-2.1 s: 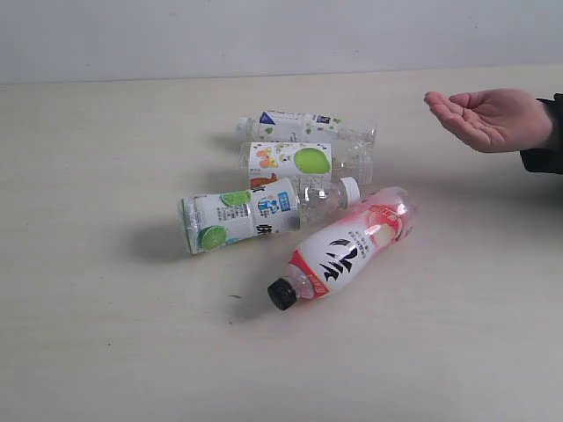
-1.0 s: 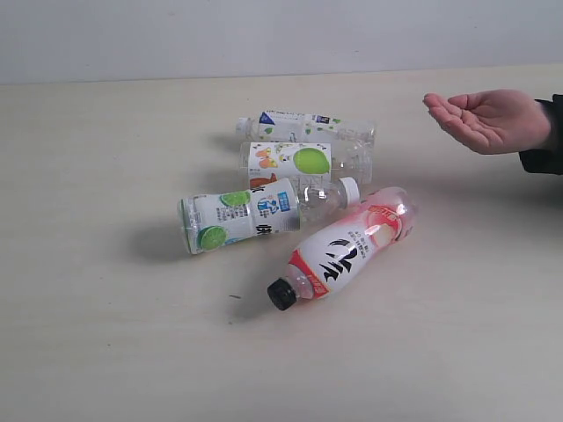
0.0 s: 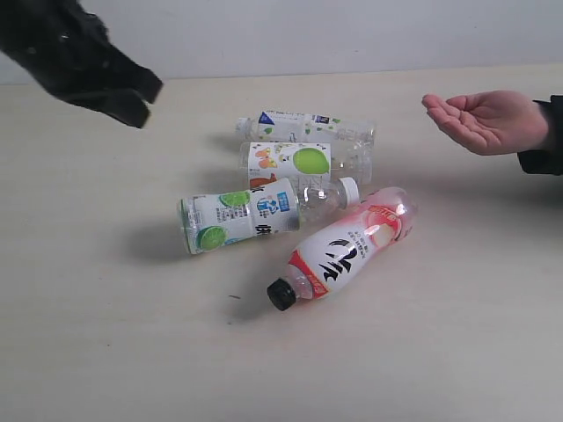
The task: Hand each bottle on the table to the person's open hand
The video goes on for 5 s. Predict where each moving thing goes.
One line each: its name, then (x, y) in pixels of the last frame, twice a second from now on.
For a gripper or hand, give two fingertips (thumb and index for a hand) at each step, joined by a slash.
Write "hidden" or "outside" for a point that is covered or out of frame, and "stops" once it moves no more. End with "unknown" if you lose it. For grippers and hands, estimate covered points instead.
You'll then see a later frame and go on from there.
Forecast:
lime label bottle with white cap: (267, 214) (267, 214) (267, 214) (267, 206) (267, 206) (267, 206) (265, 203) (309, 179) (386, 143) (464, 107) (490, 99)
person's hand: (447, 101)/(424, 98) (446, 102)/(423, 98) (444, 104)/(422, 100) (443, 104)/(421, 101) (443, 104)/(421, 100) (443, 104)/(421, 100) (442, 106)/(420, 103) (441, 109)/(419, 108) (440, 112)/(417, 113) (439, 115)/(415, 118) (441, 120)/(417, 124)
robot's left gripper: (154, 117)/(159, 120) (241, 142)/(259, 191) (253, 176)/(264, 224) (249, 189)/(259, 237) (249, 190)/(257, 237) (250, 200)/(255, 242) (247, 205)/(251, 244) (255, 161)/(264, 202) (349, 123)/(401, 147) (493, 106)/outside (493, 128)/(550, 97)

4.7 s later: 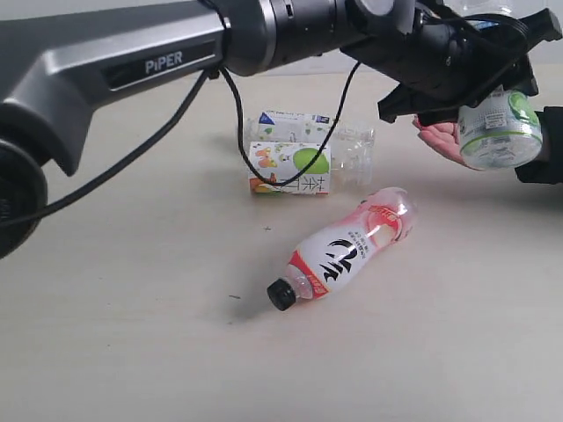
lime label bottle with white cap: (494, 92) (487, 103) (480, 115) (476, 123) (477, 127) (477, 129) (477, 130) (489, 117) hidden hidden hidden
person's hand: (438, 116)/(414, 120) (443, 122)/(418, 128) (448, 128)/(422, 136) (451, 133)/(425, 143) (450, 134)/(424, 148) (443, 133)/(420, 154) (437, 125)/(415, 156) (446, 98)/(426, 120) outside outside outside
robot's left gripper: (500, 121)/outside (493, 142)/(545, 110) (499, 148)/(548, 114) (495, 159)/(541, 126) (496, 165)/(548, 127) (492, 176)/outside (471, 173)/(544, 132) (441, 121)/(482, 99) (372, 138)/(372, 138) (296, 137)/(297, 137) (262, 128)/(263, 129)

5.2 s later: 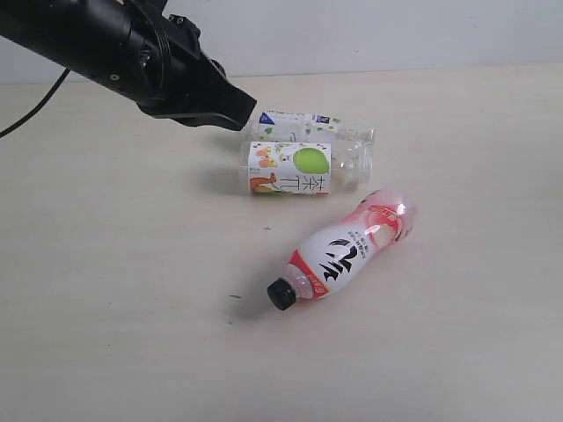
pink bottle with black cap: (347, 246) (347, 246) (347, 246) (347, 246) (347, 246) (347, 246) (347, 246) (344, 244) (342, 242) (342, 231) (406, 164)
person's hand: outside outside (451, 100)/(413, 105) (450, 102)/(411, 106) (449, 103)/(412, 106) (447, 104)/(413, 105) (445, 105)/(412, 106) (443, 107)/(410, 106) (442, 109)/(408, 108) (440, 112)/(407, 110) (440, 115)/(407, 115)
robot's left gripper: (258, 124)/(258, 124) (257, 120)/(258, 121) (256, 110)/(257, 110) (253, 121)/(254, 121) (254, 128)/(255, 128) (304, 166)/(304, 167) (330, 184)/(377, 241) (334, 217)/(378, 271) (332, 234)/(371, 280) (328, 233)/(363, 273) (382, 172)/(436, 204)

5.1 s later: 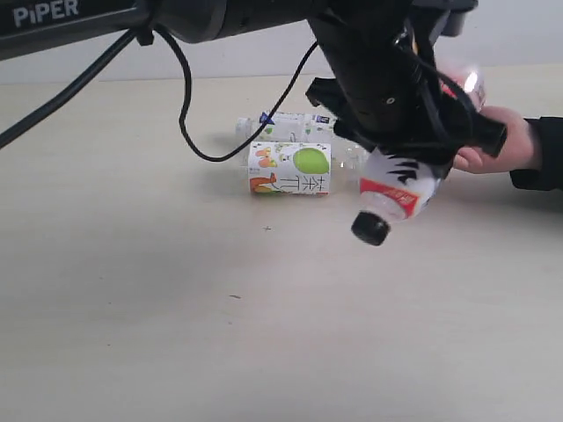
pink bottle with black cap: (421, 148) (514, 90) (500, 87) (480, 114) (471, 129) (472, 134) (472, 144) (476, 145) (492, 143) (511, 141) hidden
person's hand: (441, 116)/(407, 116) (442, 120)/(407, 120) (442, 120)/(408, 126) (441, 125)/(407, 138) (439, 129)/(402, 151) (438, 132)/(396, 160) (438, 136)/(392, 171) (440, 140)/(399, 174) (454, 123)/(423, 151) (471, 101)/(450, 122) outside
robot's left gripper: (404, 158)/(465, 182) (511, 115)/outside (514, 114)/outside (481, 137)/(536, 112) (477, 155)/(530, 130) (475, 163)/(536, 136) (475, 174)/(537, 149) (462, 181)/(553, 150) (447, 171)/(545, 152) (429, 131)/(529, 135) (426, 136)/(429, 137)

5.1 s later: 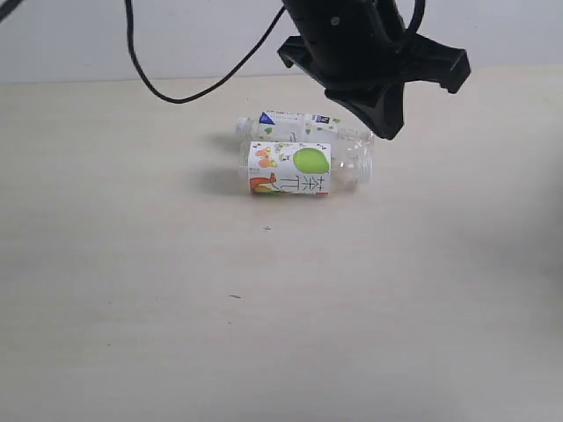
robot's left gripper: (410, 138)/(413, 139) (274, 131)/(276, 132) (215, 132)/(218, 134) (195, 108)/(197, 110) (214, 115)/(214, 115) (223, 127)/(223, 128) (225, 135)/(226, 136) (252, 155)/(252, 155) (281, 127)/(281, 127) (294, 113)/(293, 159) (298, 123)/(298, 171)

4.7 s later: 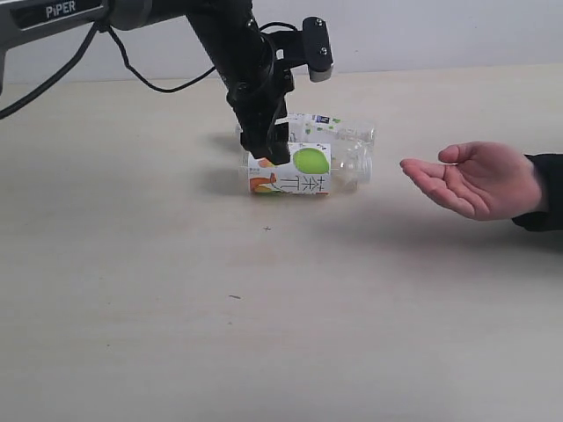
clear bottle with green circle and fox label: (304, 167) (304, 167) (304, 167) (304, 167) (304, 168) (305, 171) (309, 173) (308, 166) (326, 140) (348, 105) (359, 86)
person's hand: (439, 156)/(401, 163) (435, 157)/(398, 164) (435, 158)/(398, 164) (434, 159)/(398, 164) (434, 161)/(398, 166) (432, 162)/(397, 168) (431, 165)/(397, 172) stops
robot's left gripper: (297, 118)/(297, 164) (298, 124)/(299, 172) (297, 127)/(298, 175) (293, 149)/(292, 195) (293, 152)/(293, 198) (292, 161)/(291, 202) (291, 164)/(290, 200) (289, 164)/(290, 199) (295, 132)/(303, 170) (322, 95)/(336, 143) (318, 95)/(371, 124)

